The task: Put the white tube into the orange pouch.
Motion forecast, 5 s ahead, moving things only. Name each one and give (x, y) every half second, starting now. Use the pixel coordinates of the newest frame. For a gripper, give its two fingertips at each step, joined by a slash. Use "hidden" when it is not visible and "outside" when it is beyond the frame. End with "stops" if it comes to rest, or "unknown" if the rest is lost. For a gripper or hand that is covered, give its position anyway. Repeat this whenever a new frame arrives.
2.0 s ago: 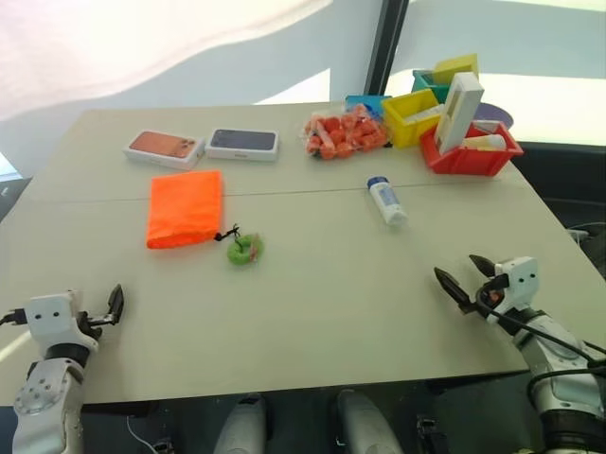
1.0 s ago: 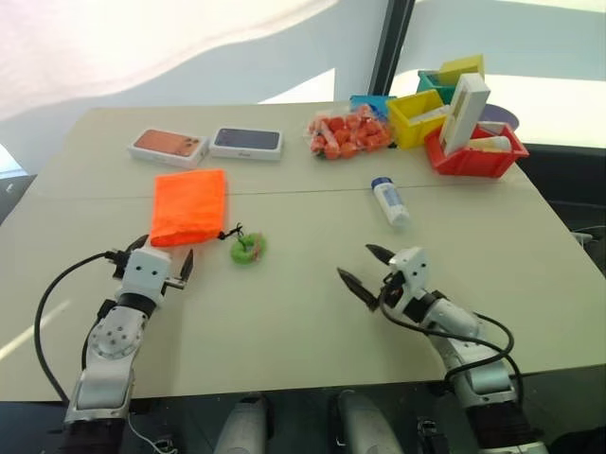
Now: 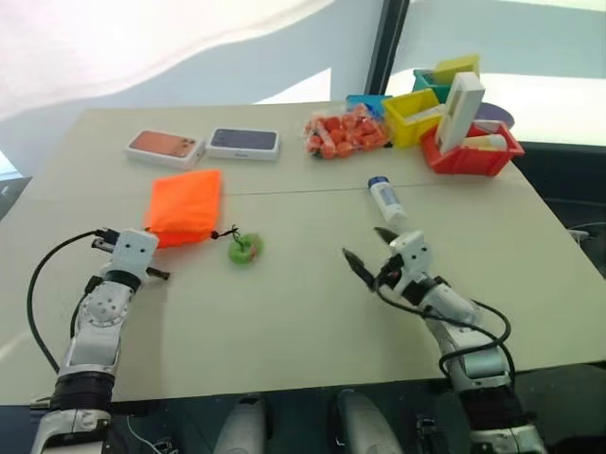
orange drawstring pouch: (184, 209) (183, 219) (183, 235) (182, 235) (181, 235) (183, 236) (192, 253) (199, 266) (198, 274) (194, 282) (189, 283)
white tube with blue cap: (387, 201) (387, 201) (376, 206) (318, 232) (260, 259) (232, 267) (216, 261) hidden hidden (201, 286) (192, 288)
left gripper: (148, 229)/(153, 233) (174, 251)/(180, 253) (199, 269)/(204, 271) (195, 266)/(200, 268) (192, 263)/(196, 265) (198, 266)/(202, 267) (226, 277)/(230, 280) (247, 291)/(251, 295) (227, 299)/(231, 303) (187, 307)/(189, 310) (178, 305)/(181, 307)
right gripper: (342, 248)/(374, 228) (377, 214)/(407, 204) (366, 215)/(389, 207) (315, 244)/(331, 230) (264, 273)/(273, 254) (237, 282)/(244, 261) (226, 276)/(231, 256) (219, 280)/(224, 260) (230, 289)/(236, 259) (252, 300)/(260, 255) (243, 270)/(262, 236)

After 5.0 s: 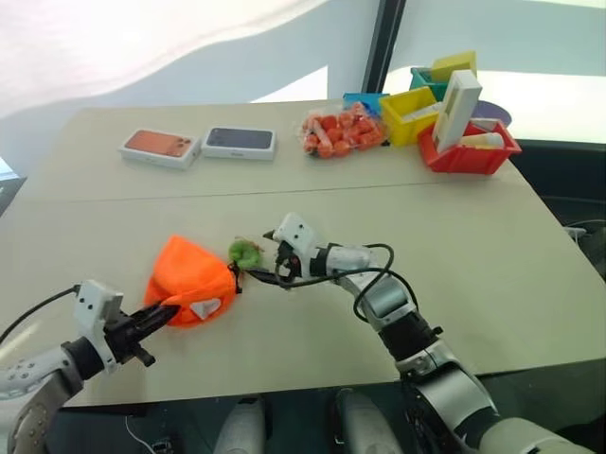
orange drawstring pouch: (189, 283) (197, 283) (198, 281) (204, 285) stops
green fuzzy ring: (246, 253) (242, 253) (297, 250) (325, 259) (320, 259) (320, 258) (326, 249) (325, 231) (315, 223) (308, 224) (307, 224)
left gripper: (178, 305)/(181, 307) (188, 297)/(208, 311) (196, 277)/(214, 291) (187, 247)/(203, 257) (209, 244)/(224, 256) (220, 235)/(235, 249) (234, 226)/(247, 241) (251, 231)/(258, 243) (268, 243)/(270, 254) (272, 255)/(273, 262) (271, 254)/(273, 261)
right gripper: (243, 270)/(262, 236) (247, 258)/(253, 250) (309, 247)/(312, 242) (340, 258)/(343, 254) (329, 253)/(334, 240) (314, 268)/(322, 255) (327, 258)/(331, 251) (327, 244)/(331, 237) (320, 238)/(323, 229) (315, 239)/(318, 231) (313, 239)/(317, 230)

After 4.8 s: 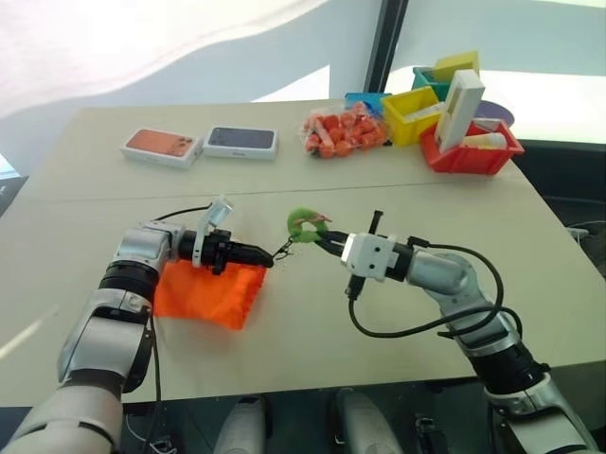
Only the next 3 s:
orange drawstring pouch: (207, 287) (206, 286) (205, 286) (205, 286) (203, 285) (199, 283) (195, 282)
green fuzzy ring: (307, 225) (307, 222) (307, 220) (306, 220) (311, 226) (320, 234) (328, 241)
left gripper: (273, 258)/(274, 264) (269, 248)/(272, 258) (271, 247)/(273, 258) (273, 251)/(275, 258) (261, 248)/(265, 256) (241, 242)/(249, 255) (205, 227)/(221, 241)
right gripper: (313, 240)/(317, 232) (313, 238)/(317, 228) (313, 235)/(316, 226) (312, 235)/(315, 227) (319, 242)/(324, 230) (331, 253)/(339, 234) (345, 260)/(356, 234)

